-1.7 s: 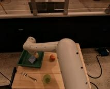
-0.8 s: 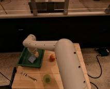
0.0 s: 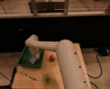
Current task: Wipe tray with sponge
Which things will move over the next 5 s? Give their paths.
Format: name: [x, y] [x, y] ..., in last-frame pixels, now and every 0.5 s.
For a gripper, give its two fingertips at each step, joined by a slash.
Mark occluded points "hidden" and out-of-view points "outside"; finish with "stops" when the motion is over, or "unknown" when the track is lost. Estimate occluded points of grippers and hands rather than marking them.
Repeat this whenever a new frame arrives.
blue-gray sponge: [34, 60] [31, 60] [29, 60] [31, 61] [35, 58] [32, 58] [28, 60] [31, 60] [34, 57] [28, 57] [30, 61]
robot's right gripper: [35, 58]/[35, 57] [36, 55]/[35, 54] [31, 57]/[30, 56] [33, 59]/[32, 59] [38, 56]/[37, 56] [32, 56]/[32, 56] [29, 58]/[28, 58] [34, 58]/[34, 58] [35, 55]/[35, 54] [29, 56]/[29, 55] [30, 59]/[30, 59]

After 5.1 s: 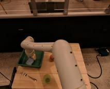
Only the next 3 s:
blue-gray sponge: [30, 61] [35, 59] [33, 58] [32, 57] stops
robot's right gripper: [32, 60]/[31, 59] [36, 57]/[36, 57] [33, 55]/[33, 55] stops

